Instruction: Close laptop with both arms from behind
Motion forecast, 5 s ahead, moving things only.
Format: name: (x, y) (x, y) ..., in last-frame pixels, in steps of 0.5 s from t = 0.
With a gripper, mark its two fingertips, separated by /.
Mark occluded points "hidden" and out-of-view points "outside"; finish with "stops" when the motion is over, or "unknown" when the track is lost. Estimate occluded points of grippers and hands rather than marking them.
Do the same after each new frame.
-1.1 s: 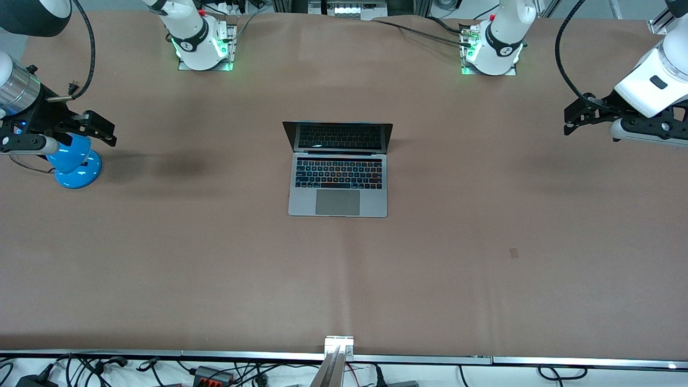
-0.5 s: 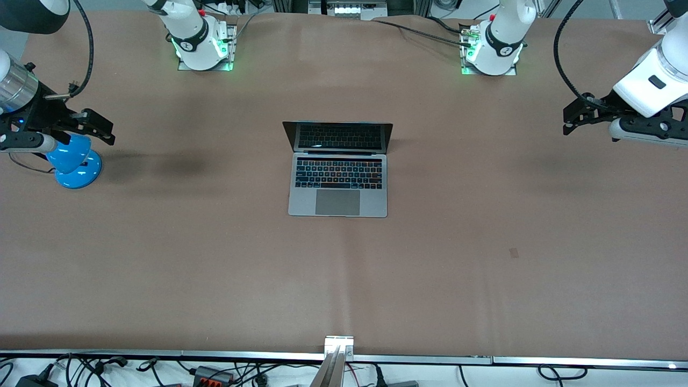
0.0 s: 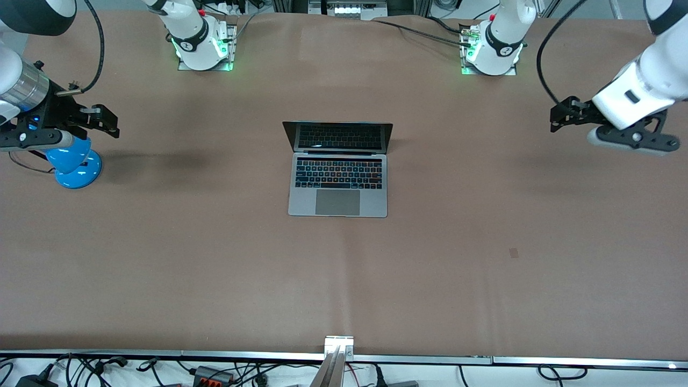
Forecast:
silver laptop: (338, 170) (338, 170) (338, 170) (338, 170) (338, 170) (338, 170) (338, 170) (338, 170) (338, 175) (338, 180) (338, 184)
robot's left gripper: (553, 129)/(595, 136) (552, 147)/(586, 154) (542, 140)/(545, 140) (469, 114)/(470, 114) (405, 89)/(406, 89) (381, 100)/(382, 100) (370, 112)/(370, 113) (371, 119)/(371, 119) (375, 133)/(376, 133) (375, 155)/(376, 155) (376, 182)/(376, 182)
robot's right gripper: (87, 136)/(117, 134) (130, 131)/(131, 131) (181, 129)/(181, 129) (226, 123)/(226, 123) (276, 105)/(276, 105) (281, 100)/(281, 100) (284, 115)/(284, 115) (293, 121)/(293, 121) (297, 136)/(297, 136) (301, 149)/(301, 149) (303, 167)/(303, 167)

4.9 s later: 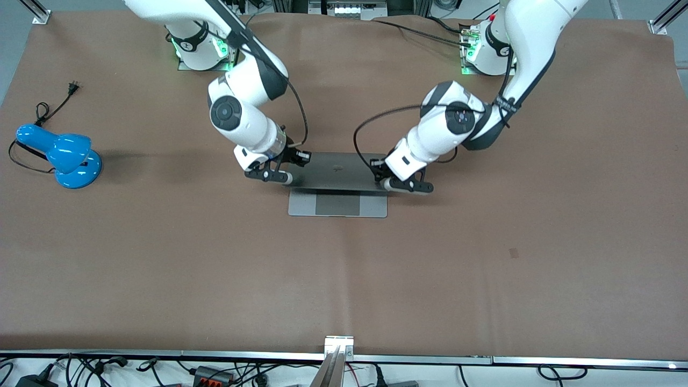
robot's left gripper: (375, 179)/(376, 179) (380, 198)/(380, 198) (371, 204)/(372, 204) (373, 207)/(373, 207) (396, 209)/(397, 209) (442, 205)/(443, 205) (480, 193)/(490, 196) (493, 171)/(532, 178) (544, 147)/(590, 153) (565, 139)/(611, 143) (563, 133)/(608, 136)
robot's right gripper: (302, 164)/(302, 164) (308, 179)/(308, 179) (310, 182)/(311, 182) (306, 189)/(307, 189) (261, 190)/(262, 190) (172, 176)/(172, 176) (106, 153)/(107, 153) (90, 151)/(111, 148) (58, 148)/(97, 145) (46, 153)/(87, 151) (47, 153)/(87, 151)

